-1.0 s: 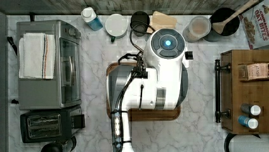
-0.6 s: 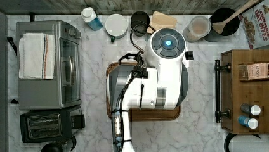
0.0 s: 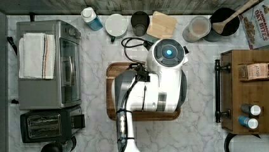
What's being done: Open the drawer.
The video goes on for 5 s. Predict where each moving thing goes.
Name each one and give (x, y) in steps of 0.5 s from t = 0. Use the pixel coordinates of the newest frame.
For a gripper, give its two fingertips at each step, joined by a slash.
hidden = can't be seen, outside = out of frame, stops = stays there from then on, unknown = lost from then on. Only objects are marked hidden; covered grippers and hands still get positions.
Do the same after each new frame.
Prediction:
wooden drawer with black handle: (250, 92) (250, 92) (250, 92) (250, 92) (250, 92) (250, 92) (250, 92) (250, 92) (250, 92) (249, 92) (244, 92)
gripper: (165, 75)/(145, 69) (189, 79)/(169, 75) (221, 84)/(200, 80) (232, 83)/(211, 80) (230, 85)/(209, 85) (231, 85)/(211, 83) (229, 85)/(209, 83) (229, 86)/(210, 83) (224, 90)/(206, 88) (223, 88)/(205, 86) (220, 88)/(202, 87)

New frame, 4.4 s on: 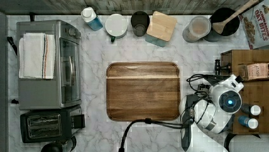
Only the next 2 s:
wooden drawer with black handle: (250, 92) (245, 92) (240, 92) (226, 92) (206, 92)
gripper: (223, 88)/(205, 86) (221, 89)/(203, 87) (214, 88)/(196, 86) (197, 88)/(180, 86) (178, 88)/(162, 86)

